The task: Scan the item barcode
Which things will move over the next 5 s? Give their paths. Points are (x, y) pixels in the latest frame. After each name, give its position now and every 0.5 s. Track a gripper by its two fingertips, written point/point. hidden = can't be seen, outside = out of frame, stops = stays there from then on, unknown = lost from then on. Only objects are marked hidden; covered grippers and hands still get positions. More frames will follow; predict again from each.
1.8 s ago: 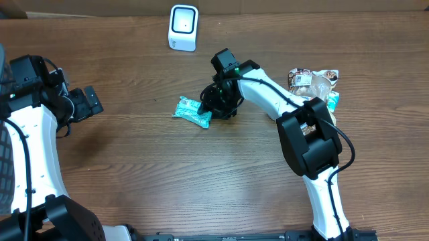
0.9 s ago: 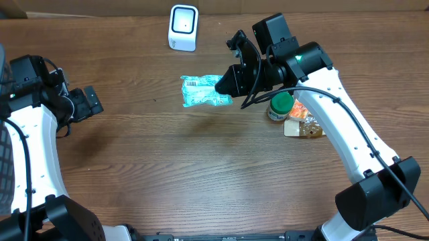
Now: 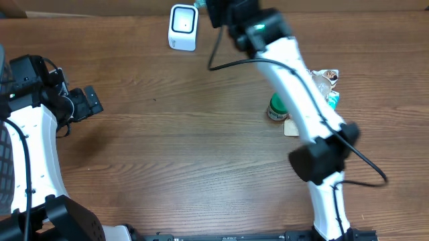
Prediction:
teal packet: (208, 1) (200, 4) (199, 7) (227, 11) (255, 15) (294, 40) (312, 75) (312, 88) stops
robot's right gripper: outside outside (194, 6)/(194, 6) (194, 5)/(194, 5) outside (318, 49)/(318, 49) (332, 80)/(332, 81) (322, 89)/(335, 98) (348, 91)/(383, 112) (356, 121)/(397, 145) (341, 102)/(384, 119)

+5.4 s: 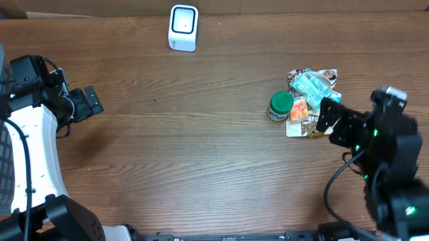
robot's left gripper: (67, 121)/(99, 106) (67, 121)/(99, 106) (67, 121)/(99, 106) (67, 121)/(99, 106) (67, 121)/(99, 106) (67, 121)/(99, 106) (70, 116)/(104, 101) (95, 100)/(135, 96) (100, 114)/(140, 112) (114, 135)/(152, 138) (116, 139)/(153, 144)
robot's right gripper: (323, 102)/(361, 113) (315, 119)/(349, 124) (310, 130)/(342, 132) (300, 136)/(336, 133) stops

